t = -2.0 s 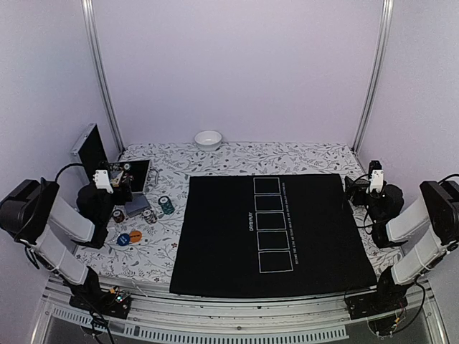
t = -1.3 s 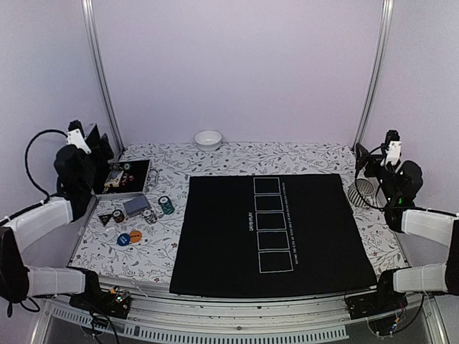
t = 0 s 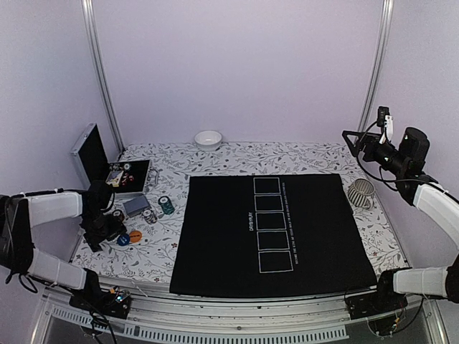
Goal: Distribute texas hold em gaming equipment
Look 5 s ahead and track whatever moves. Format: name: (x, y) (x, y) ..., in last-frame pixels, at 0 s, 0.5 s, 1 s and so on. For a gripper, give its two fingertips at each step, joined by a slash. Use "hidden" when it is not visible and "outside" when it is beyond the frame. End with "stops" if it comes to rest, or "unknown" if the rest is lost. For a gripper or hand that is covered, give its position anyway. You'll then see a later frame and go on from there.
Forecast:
clear round dealer button: hidden (113, 236) (113, 236) (111, 235) (111, 235) (110, 237) (107, 234) (107, 212) (168, 210) (212, 217) (217, 228)
left gripper: (123, 231)/(109, 240) (123, 229)/(105, 240) (121, 228)/(105, 240) (120, 226)/(104, 238) (119, 227)/(103, 238) (118, 230)/(103, 239) (116, 229)/(100, 237) (115, 207)/(101, 216) (175, 208)/(162, 210) (219, 218)/(205, 215) (224, 223)/(211, 221)

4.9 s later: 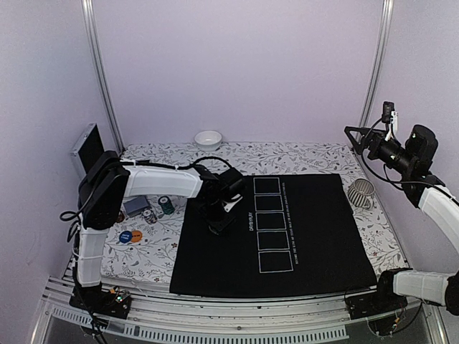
blue small blind button: (125, 236) (125, 236) (125, 236) (125, 236) (125, 236) (125, 236) (123, 238) (130, 235) (135, 233) stops
left gripper: (224, 229)/(210, 225) (225, 184)/(215, 193) (164, 173)/(157, 184) (133, 225)/(117, 233) (133, 234)/(117, 243) (131, 233)/(116, 242) (129, 234)/(115, 242) (127, 234)/(113, 243) (127, 233)/(113, 242) (133, 227)/(117, 235) (141, 229)/(126, 236)

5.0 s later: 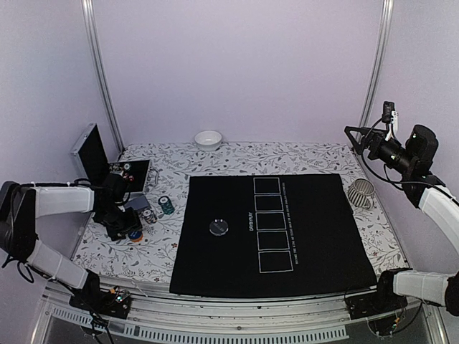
blue small blind button: (135, 233) (135, 233) hidden hidden hidden hidden hidden (163, 250) (162, 246) hidden hidden
orange big blind button: (135, 236) (135, 236) (134, 237) (131, 239) (150, 250) (161, 253) stops
left gripper: (141, 229)/(125, 236) (143, 230)/(127, 236) (141, 233)/(127, 238) (139, 235)/(124, 240) (157, 248)/(144, 251) (171, 253)/(157, 254) (172, 251)/(157, 252) (171, 249)/(157, 249) (171, 244)/(157, 246) (181, 221)/(173, 228) (209, 200)/(201, 214)
right gripper: (345, 128)/(357, 153) (345, 128)/(357, 153) (345, 128)/(357, 153) (345, 128)/(357, 153) (344, 129)/(357, 154) (344, 129)/(357, 154) (344, 129)/(357, 154) (344, 129)/(357, 154) (344, 129)/(357, 154) (329, 134)/(341, 154) (270, 158)/(271, 162)

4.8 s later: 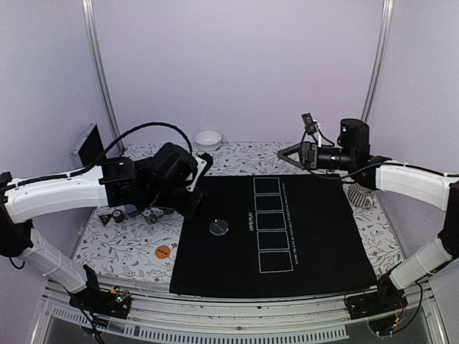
blue small blind button: hidden hidden hidden hidden (244, 181) (295, 175) (292, 180) stops
left gripper: (205, 201)/(197, 216) (214, 199)/(206, 212) (222, 197)/(215, 208) (231, 195)/(224, 204) (226, 205)/(219, 224) (186, 206)/(182, 226) (181, 205)/(176, 225) (182, 205)/(177, 225) (182, 205)/(177, 225) (178, 218)/(174, 237) (172, 234)/(169, 251)
right gripper: (278, 153)/(278, 156) (260, 164)/(262, 168) (243, 174)/(246, 180) (226, 185)/(229, 192) (245, 176)/(247, 180) (298, 172)/(299, 176) (295, 178)/(297, 181) (296, 181)/(298, 185) (297, 178)/(301, 183) (298, 161)/(301, 167) (296, 147)/(296, 156)

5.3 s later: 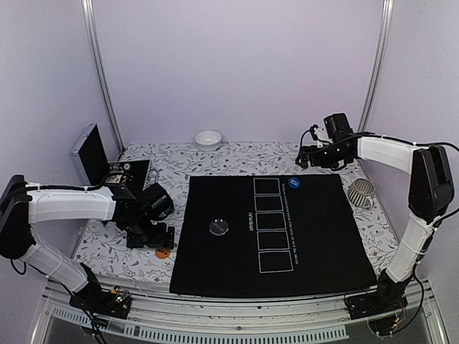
orange big blind button: (163, 252) (163, 252) (160, 250) (178, 232) (206, 206) (212, 203) (217, 199) (264, 229) (294, 264) (300, 277) (300, 279)
left gripper: (173, 231)/(170, 247) (175, 239)/(170, 253) (170, 241)/(165, 252) (183, 227)/(178, 236) (208, 205)/(203, 213) (214, 203)/(209, 210) (220, 200)/(215, 207) (200, 190)/(195, 208) (196, 190)/(191, 212) stops
right gripper: (298, 156)/(298, 166) (297, 157)/(297, 167) (297, 156)/(297, 166) (279, 160)/(280, 167) (249, 169)/(252, 174) (235, 179)/(237, 184) (220, 190)/(223, 195) (266, 222)/(270, 227) (295, 257)/(299, 260) (301, 258)/(306, 263) (301, 235)/(307, 244)

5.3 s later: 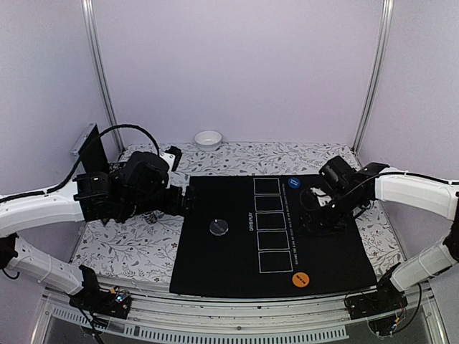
left gripper: (195, 191)/(191, 213) (187, 184)/(184, 206) (162, 178)/(163, 195) (134, 188)/(130, 201) (123, 204)/(112, 213) (124, 211)/(112, 217) (122, 209)/(111, 216) (134, 195)/(126, 202) (173, 180)/(169, 187) (198, 189)/(192, 195) (222, 198)/(215, 203)
right gripper: (301, 223)/(308, 233) (312, 166)/(317, 182) (310, 155)/(315, 170) (304, 159)/(309, 173) (301, 161)/(308, 175) (301, 161)/(308, 175) (301, 162)/(307, 175) (300, 162)/(307, 176) (298, 164)/(305, 176) (290, 169)/(301, 180) (282, 175)/(296, 184)

